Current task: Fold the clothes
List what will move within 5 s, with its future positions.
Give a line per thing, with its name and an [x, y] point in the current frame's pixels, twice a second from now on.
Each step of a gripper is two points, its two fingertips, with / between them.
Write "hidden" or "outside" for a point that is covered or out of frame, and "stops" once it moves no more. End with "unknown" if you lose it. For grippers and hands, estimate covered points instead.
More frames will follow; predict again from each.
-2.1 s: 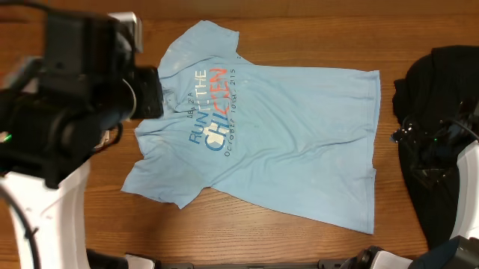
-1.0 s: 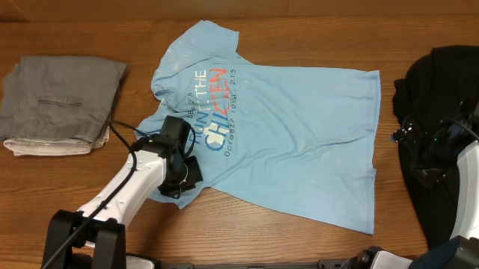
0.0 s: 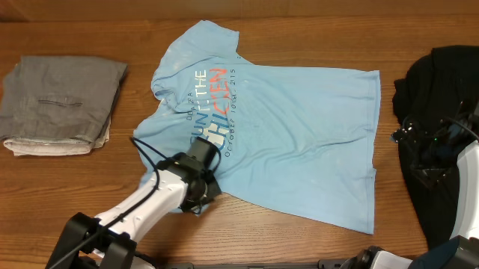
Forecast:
robot's left gripper: [206, 198]/[206, 198] [214, 220]/[214, 220] [180, 198]/[203, 193] [158, 208]/[185, 198] [160, 228]/[184, 215] [163, 231]/[183, 215] [171, 227]/[177, 223] [176, 224]/[176, 224] stops
robot's right gripper: [389, 139]/[413, 170] [389, 139]/[414, 170] [389, 138]/[414, 170] [389, 138]/[414, 170] [389, 139]/[414, 170] [389, 139]/[414, 170] [389, 139]/[414, 170] [389, 139]/[414, 170] [386, 140]/[409, 172] [375, 179]/[384, 194] [364, 210]/[372, 227]

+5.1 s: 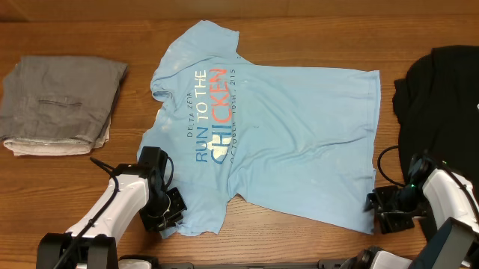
light blue printed T-shirt: [260, 136] [260, 136] [260, 136] [261, 136] [261, 137] [261, 139] [261, 141] [263, 143] [262, 134] [260, 123] [259, 122]
robot's left gripper: [175, 224]/[180, 222] [175, 225]/[181, 221] [175, 225]/[181, 221] [173, 224]/[173, 224] [162, 213]/[162, 213] [153, 224]/[153, 223] [152, 223]/[152, 223] [152, 223]/[152, 223] [148, 189]/[148, 189] [158, 141]/[158, 141] [161, 131]/[161, 131]
robot's right gripper: [366, 212]/[374, 230] [368, 210]/[377, 232] [362, 213]/[367, 225] [367, 221]/[367, 221] [375, 210]/[375, 210] [390, 204]/[390, 204] [398, 205]/[398, 205] [403, 202]/[403, 202] [404, 187]/[404, 188] [382, 153]/[382, 153] [384, 139]/[384, 139]

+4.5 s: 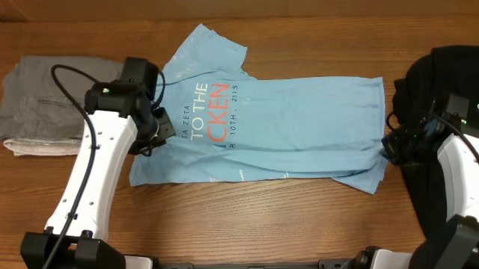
robot's left gripper: [158, 141]/[158, 141] [161, 131]/[161, 131] [164, 130]/[164, 130] [164, 130]/[164, 129] [155, 132]/[155, 132] [157, 133]/[157, 133] [142, 121]/[166, 112] [147, 141]/[165, 137] [154, 173]/[170, 169] [155, 174]/[169, 170] [147, 176]/[157, 172]
robot's right gripper: [382, 153]/[382, 153] [384, 139]/[384, 139] [380, 136]/[380, 136] [367, 132]/[367, 133] [377, 140]/[377, 140] [383, 142]/[383, 143] [378, 118]/[402, 144] [378, 163]/[378, 164] [372, 173]/[372, 173] [369, 173]/[369, 174] [384, 175]/[384, 175]

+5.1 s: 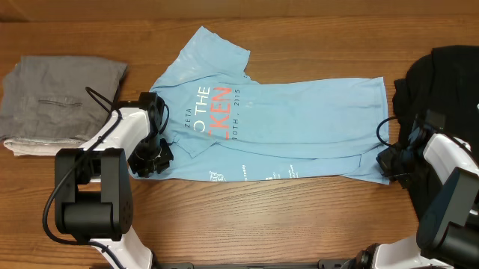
robot's left gripper: [147, 176]/[157, 172] [143, 178]/[153, 174] [135, 158]/[145, 154] [130, 85]/[144, 78] [117, 72]/[156, 57] stops
robot's right gripper: [384, 175]/[384, 175] [389, 177]/[389, 177] [408, 154]/[410, 156] [328, 125]/[330, 126] [220, 171]/[245, 149] [236, 169]/[249, 149] [257, 156]/[270, 138] [258, 162]/[269, 145] [262, 157]/[274, 140] stops

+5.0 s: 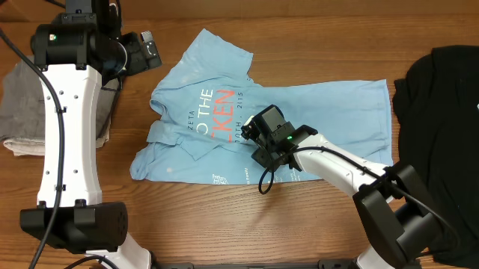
robot's right gripper: [262, 158]/[274, 142] [262, 161]/[276, 143] [263, 152]/[277, 135] [267, 137]/[284, 121] [276, 129]/[299, 115] [299, 162]/[299, 162] [300, 162]/[300, 162] [302, 152]/[302, 152] [303, 144]/[303, 144] [302, 150]/[316, 152] [309, 153]/[319, 155]

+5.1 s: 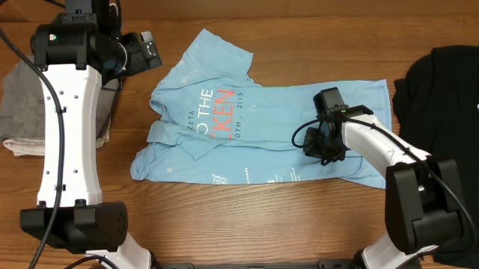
robot's right gripper: [309, 153]/[319, 155] [310, 161]/[313, 162] [309, 148]/[313, 149] [305, 127]/[320, 130] [346, 124]/[362, 133] [345, 150]/[357, 163] [350, 149]/[354, 152] [353, 134]/[356, 138] [355, 131]/[358, 135] [345, 108]/[354, 119] [336, 108]/[342, 112]

